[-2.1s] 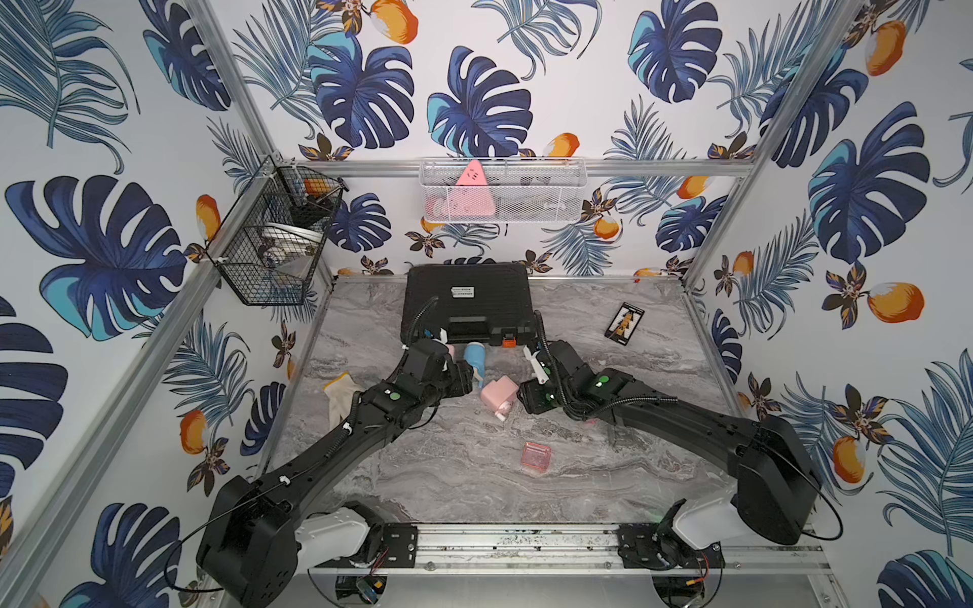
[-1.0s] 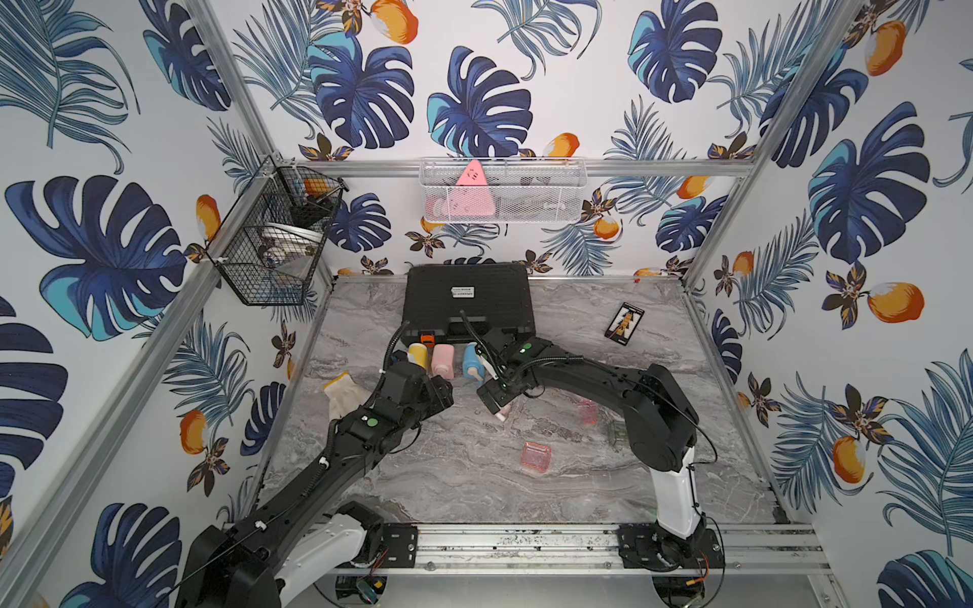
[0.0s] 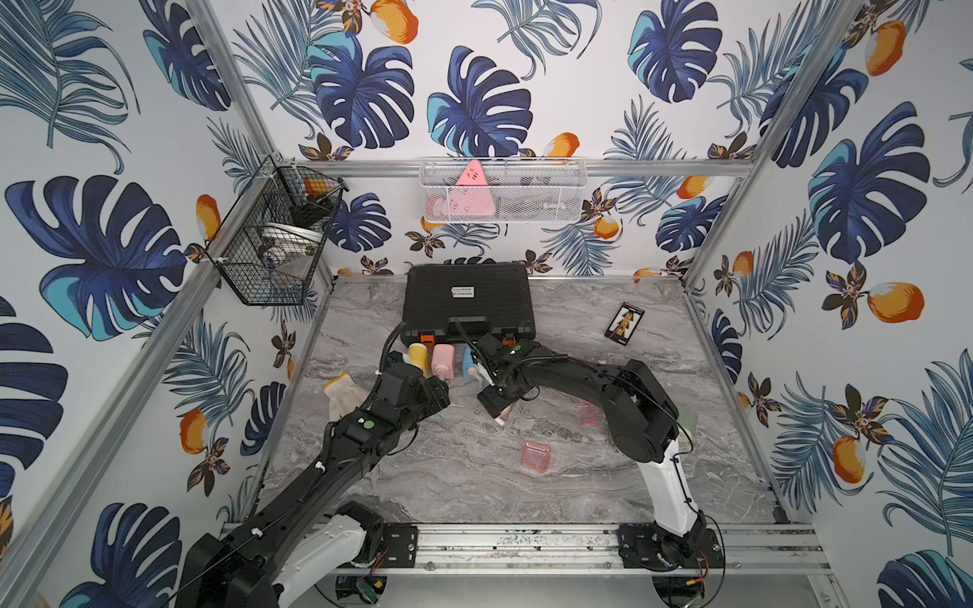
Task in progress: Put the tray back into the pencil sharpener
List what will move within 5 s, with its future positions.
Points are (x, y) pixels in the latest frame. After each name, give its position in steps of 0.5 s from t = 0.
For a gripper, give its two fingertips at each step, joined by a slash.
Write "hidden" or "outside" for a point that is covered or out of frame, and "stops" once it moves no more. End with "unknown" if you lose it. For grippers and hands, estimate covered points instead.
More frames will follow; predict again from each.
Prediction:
pink pencil sharpener: (497, 397) (493, 395) (482, 391) (477, 394) (475, 395) (473, 398) (472, 398) (470, 397) (477, 432) (479, 445) (480, 453)
robot's left gripper: (423, 398)/(446, 386) (428, 395)/(453, 383) (460, 388)/(483, 379) (462, 381)/(480, 375) (460, 381)/(476, 376) (459, 382)/(475, 378) (458, 386)/(476, 383) (462, 374)/(482, 381) (486, 407)/(499, 427) (493, 430)/(498, 454) (492, 441)/(495, 464)
robot's right gripper: (489, 410)/(513, 391) (486, 405)/(510, 387) (471, 398)/(495, 381) (459, 404)/(483, 388) (458, 402)/(483, 389) (457, 408)/(486, 392) (474, 409)/(501, 393) (518, 401)/(550, 388) (536, 406)/(570, 394) (544, 411)/(578, 401) (545, 414)/(579, 405)

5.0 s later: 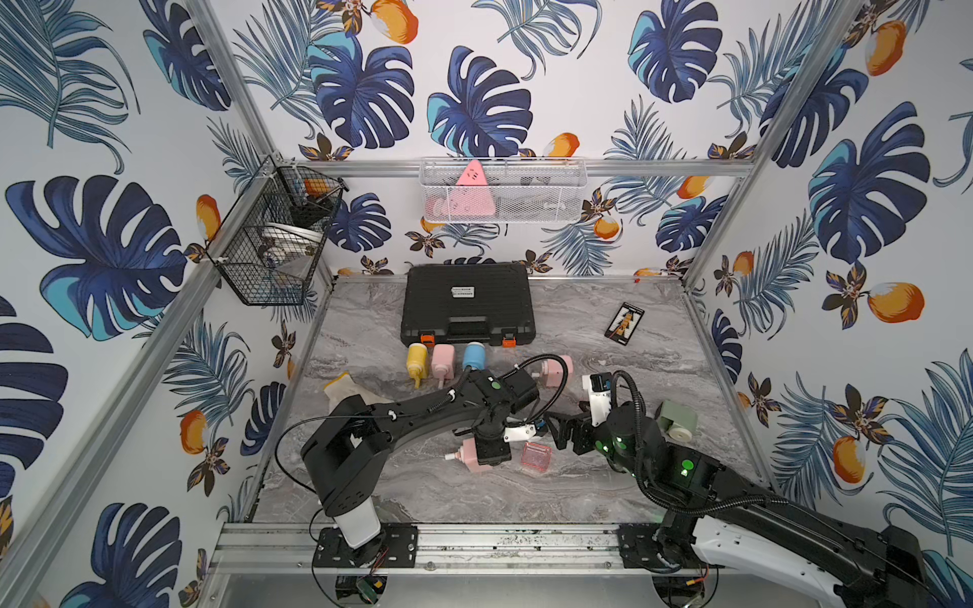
clear pink tray: (535, 458) (535, 458) (535, 458) (535, 458) (535, 458) (535, 458) (528, 459) (521, 458) stops
robot's left gripper: (492, 441)/(495, 464) (492, 442)/(496, 466) (492, 433)/(497, 470) (472, 430)/(479, 469) (473, 433)/(479, 467) (475, 443)/(478, 471) (481, 449)/(482, 474) (485, 447)/(487, 472) (490, 446)/(492, 470) stops
robot's right gripper: (545, 414)/(579, 405) (548, 412)/(582, 403) (552, 411)/(586, 402) (550, 426)/(575, 427) (545, 447)/(562, 453) (542, 458)/(551, 461) (538, 461)/(542, 463) (532, 464)/(536, 465) (527, 463)/(535, 465) (521, 461)/(530, 464) (540, 461)/(547, 464)

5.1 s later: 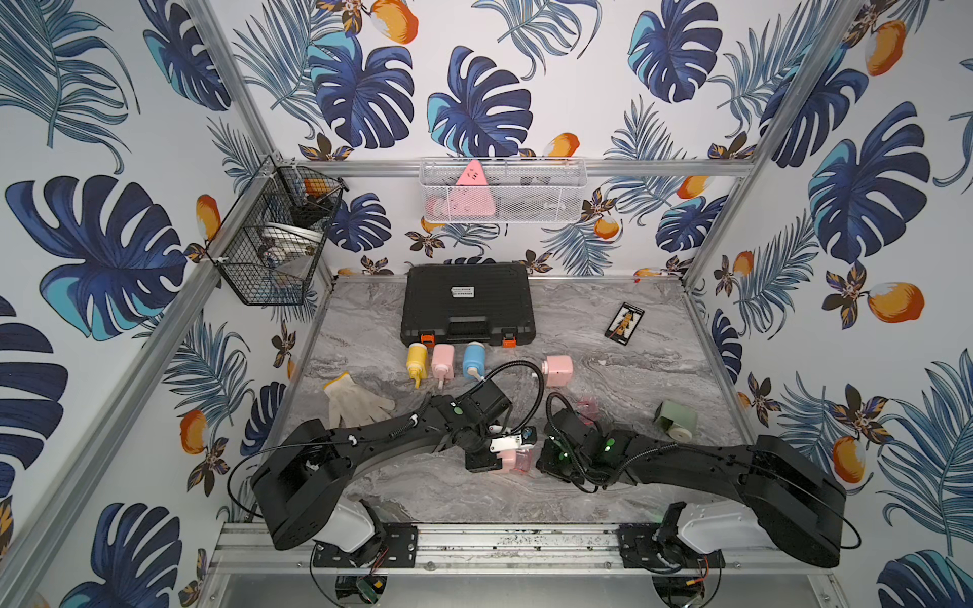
pink pencil sharpener: (499, 454) (500, 454) (500, 454) hidden hidden hidden hidden hidden (506, 371) stops
robot's left gripper: (496, 446)/(497, 470) (496, 446)/(497, 470) (495, 447)/(496, 471) (495, 430)/(499, 454) (498, 398)/(513, 418) (497, 378)/(518, 390) (503, 367)/(524, 374) (496, 369)/(516, 374) (496, 367)/(516, 371) (491, 366)/(522, 372) (489, 344)/(524, 349)
robot's right gripper: (537, 465)/(543, 468) (520, 461)/(526, 464) (514, 454)/(519, 457) (550, 438)/(561, 444) (579, 423)/(593, 429) stops

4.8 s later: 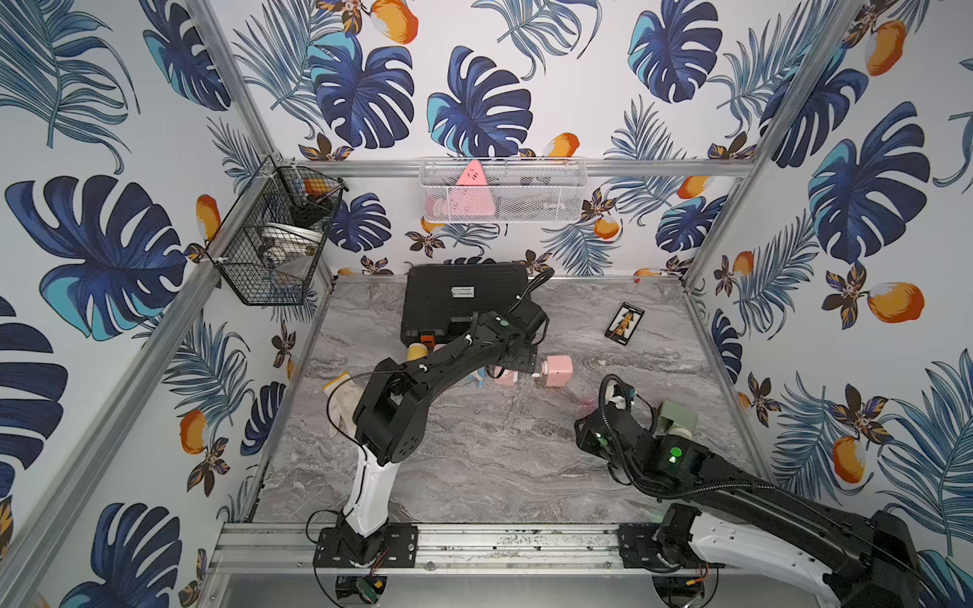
clear pink tray: (588, 410) hidden hidden (588, 410) (587, 410) (562, 424) (521, 445) stops
robot's left gripper: (491, 356)/(524, 362) (478, 334)/(512, 340) (450, 354)/(483, 358) (446, 358)/(478, 361) (446, 360)/(477, 363) (445, 359)/(477, 362) (450, 370)/(481, 375) (455, 378)/(485, 383) (451, 377)/(482, 382) (444, 377)/(475, 379) (441, 382)/(471, 384)
robot's right gripper: (576, 423)/(590, 429) (579, 413)/(600, 418) (583, 407)/(606, 410) (585, 409)/(602, 411) (584, 409)/(596, 410) (569, 413)/(580, 415) (520, 446)/(529, 446) (517, 450)/(530, 449) (533, 434)/(554, 434) (537, 444)/(558, 454) (533, 452)/(544, 459)

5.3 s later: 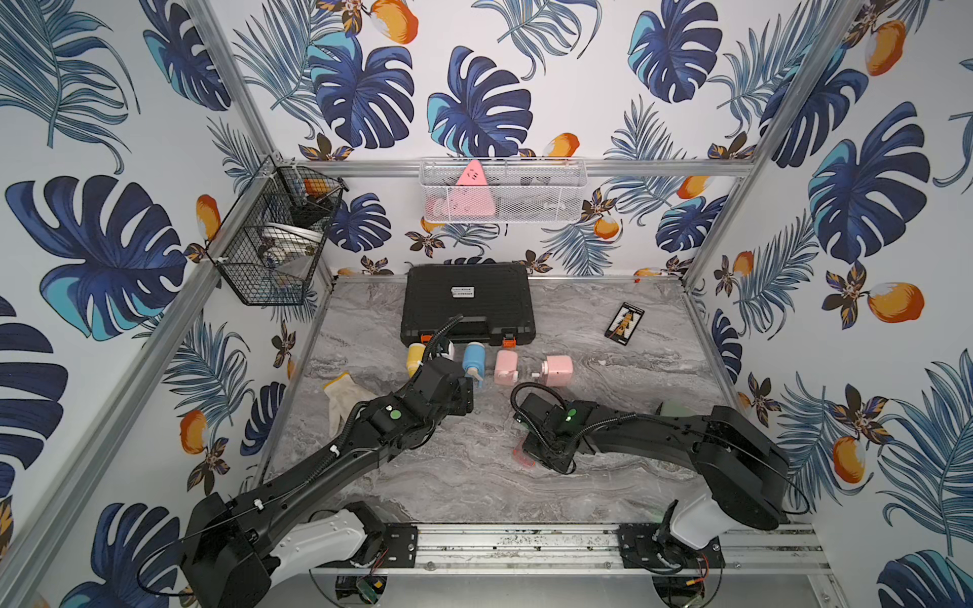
clear pink tray: (526, 451) (527, 445) (521, 415) (536, 443) (538, 452) stops
robot's left gripper: (440, 382)/(470, 383) (440, 379)/(469, 380) (411, 373)/(436, 368) (405, 378)/(430, 372) (405, 378)/(429, 373) (405, 379)/(429, 373) (407, 374)/(436, 370) (439, 345)/(469, 352) (514, 349)/(530, 370) (555, 346)/(564, 376) (559, 353)/(565, 383)
robot's right gripper: (535, 455)/(539, 457) (537, 453)/(538, 454) (532, 412)/(534, 411) (536, 434)/(536, 433) (534, 445)/(534, 444) (531, 448)/(531, 446) (528, 447)/(528, 432) (536, 379)/(552, 367) (587, 366)/(606, 367) (606, 376)/(629, 377) (600, 386)/(623, 385)

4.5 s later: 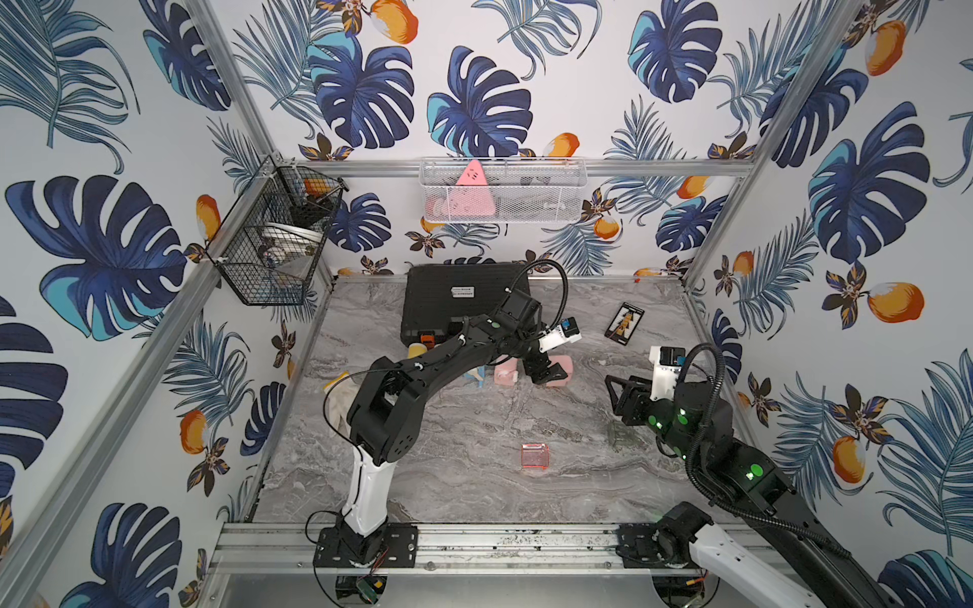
pink pencil sharpener: (556, 369) (557, 369) (558, 371) (558, 368) (537, 376) (515, 385) (492, 413) (489, 435) (505, 443) (509, 450) (513, 451)
robot's left gripper: (557, 346)/(566, 376) (558, 354)/(564, 384) (556, 365)/(560, 384) (559, 358)/(562, 377) (544, 354)/(548, 376) (512, 373)/(518, 398) (487, 405)/(493, 430) (488, 425)/(491, 450) (505, 434)/(505, 458) (507, 442)/(507, 467) (513, 441)/(513, 466)
robot's right gripper: (606, 377)/(629, 378) (600, 386)/(623, 385) (599, 389)/(622, 387) (601, 390)/(624, 388) (611, 387)/(633, 392) (598, 391)/(620, 397) (583, 399)/(604, 406) (571, 419)/(589, 428) (561, 438)/(573, 446) (551, 446)/(560, 452) (541, 446)/(549, 451)

